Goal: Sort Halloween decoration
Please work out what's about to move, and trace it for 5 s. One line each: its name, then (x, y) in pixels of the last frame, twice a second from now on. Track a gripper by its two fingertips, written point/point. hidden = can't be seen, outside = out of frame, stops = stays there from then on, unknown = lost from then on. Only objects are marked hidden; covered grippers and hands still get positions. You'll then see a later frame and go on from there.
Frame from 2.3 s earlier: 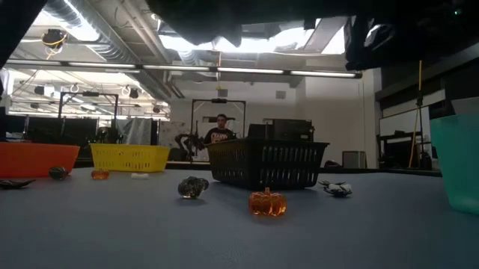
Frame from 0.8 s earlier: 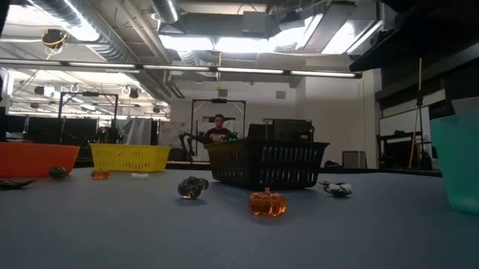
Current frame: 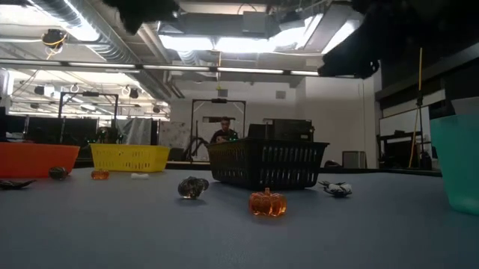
robot's left gripper: (179, 18)/(177, 8) (168, 48)/(166, 38) (170, 43)/(168, 33) stops
robot's right gripper: (322, 52)/(319, 65) (326, 120)/(324, 124) (337, 146)/(335, 147) (324, 160)/(326, 161) (316, 160)/(321, 163) (319, 180)/(324, 179) stops

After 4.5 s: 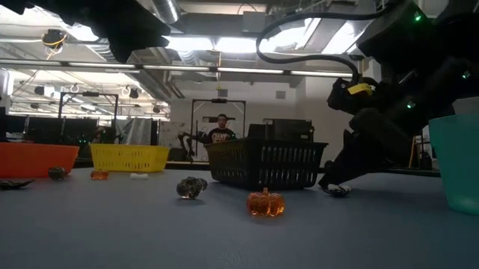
black toy spider: (330, 185) (331, 185) (332, 167) (323, 120) (302, 99) (299, 96) (296, 98) (286, 102) (270, 105) (260, 106) hidden
robot's right gripper: (322, 182)/(324, 182) (323, 180)/(324, 179) (326, 162)/(327, 162) (318, 110)/(317, 113) (298, 87)/(295, 91) (294, 83)/(292, 88) (294, 82)/(291, 90) (272, 86)/(278, 94) (266, 90)/(275, 97) (250, 117)/(260, 121) (252, 149)/(262, 150)

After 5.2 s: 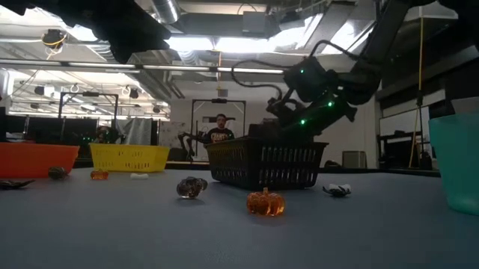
robot's right gripper: (252, 155)/(263, 156) (254, 160)/(264, 160) (255, 162)/(266, 162) (255, 162)/(265, 162) (256, 162)/(262, 162) (258, 162)/(261, 162) (259, 162)/(259, 162) (257, 160)/(257, 160) (226, 128)/(226, 128) (185, 87)/(185, 87) (166, 95)/(166, 95)

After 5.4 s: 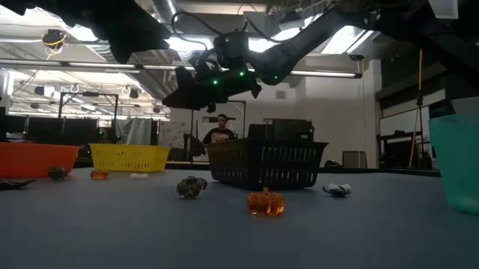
robot's left gripper: (171, 45)/(169, 35) (171, 46)/(171, 36) (174, 51)/(175, 44) (176, 55)/(179, 47) (180, 61)/(183, 54) (185, 76)/(189, 69) (194, 100)/(198, 95) (196, 143)/(200, 142) (190, 149)/(193, 148) (189, 150)/(192, 149) (187, 153)/(190, 152)
robot's right gripper: (165, 95)/(168, 97) (170, 117)/(176, 120) (181, 129)/(187, 131) (187, 121)/(193, 124) (197, 122)/(202, 124) (202, 74)/(205, 79) (195, 40)/(199, 47) (193, 38)/(198, 44) (199, 20)/(203, 26) (225, 58)/(229, 62) (236, 69)/(239, 73)

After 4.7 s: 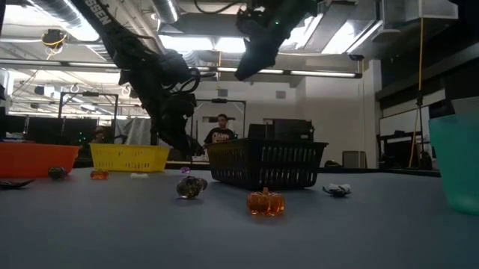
yellow plastic basket: (129, 158) (125, 158) (121, 153) (116, 157) stops
robot's left gripper: (186, 152)/(189, 151) (188, 161)/(190, 161) (184, 167)/(187, 168) (185, 167)/(187, 168) (184, 167)/(188, 167) (181, 167)/(188, 166) (183, 165)/(190, 165) (181, 174)/(188, 174) (182, 174)/(186, 175) stops

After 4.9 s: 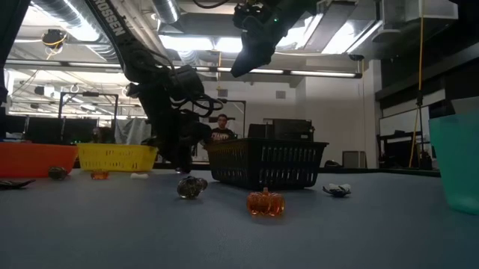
yellow plastic basket: (117, 157) (117, 157) (117, 157) (117, 157) (117, 157) (117, 157) (116, 157) (112, 157) (105, 157) (101, 156) (101, 156)
robot's left gripper: (183, 175)/(183, 175) (188, 168)/(188, 168) (191, 157)/(191, 157) (179, 135)/(179, 135) (186, 124)/(186, 124) (184, 145)/(188, 145) (180, 152)/(184, 153) (175, 163)/(180, 164) (174, 167)/(178, 168) (175, 171)/(179, 172) (176, 171)/(179, 172)

